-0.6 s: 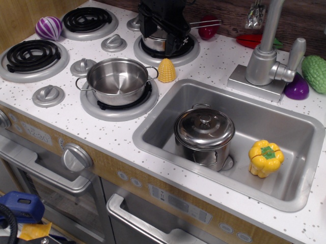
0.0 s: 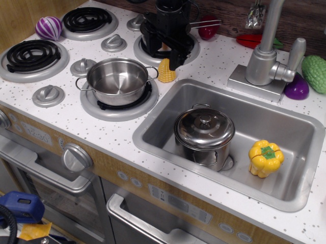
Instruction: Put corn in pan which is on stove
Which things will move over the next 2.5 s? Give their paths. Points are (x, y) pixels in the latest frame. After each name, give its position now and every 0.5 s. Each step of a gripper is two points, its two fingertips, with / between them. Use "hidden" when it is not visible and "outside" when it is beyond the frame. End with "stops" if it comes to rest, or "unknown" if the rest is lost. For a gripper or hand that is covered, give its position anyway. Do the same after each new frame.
yellow toy corn: (167, 71) (165, 67) (156, 49) (145, 36) (119, 43) (111, 60)
black robot gripper: (152, 54)/(173, 70) (154, 60)/(174, 74) (147, 44)/(164, 58) (137, 33)/(150, 46) (110, 40)/(125, 54) (100, 57)/(116, 71)

